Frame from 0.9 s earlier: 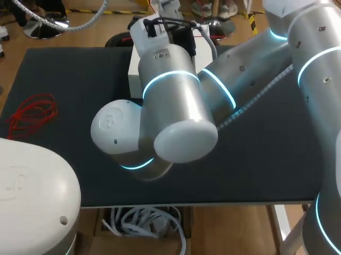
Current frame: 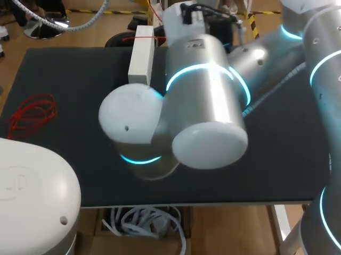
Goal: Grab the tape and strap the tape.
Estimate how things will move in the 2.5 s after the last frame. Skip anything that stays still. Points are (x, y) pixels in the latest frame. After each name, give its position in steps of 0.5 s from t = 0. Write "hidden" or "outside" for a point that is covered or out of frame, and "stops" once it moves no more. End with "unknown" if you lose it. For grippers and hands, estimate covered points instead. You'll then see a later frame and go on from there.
red cord piece: (176, 20) (177, 21) (172, 23) (115, 66) (73, 83) (40, 96)
robot's left gripper: outside outside (144, 0) (92, 51) (37, 73) (19, 78)

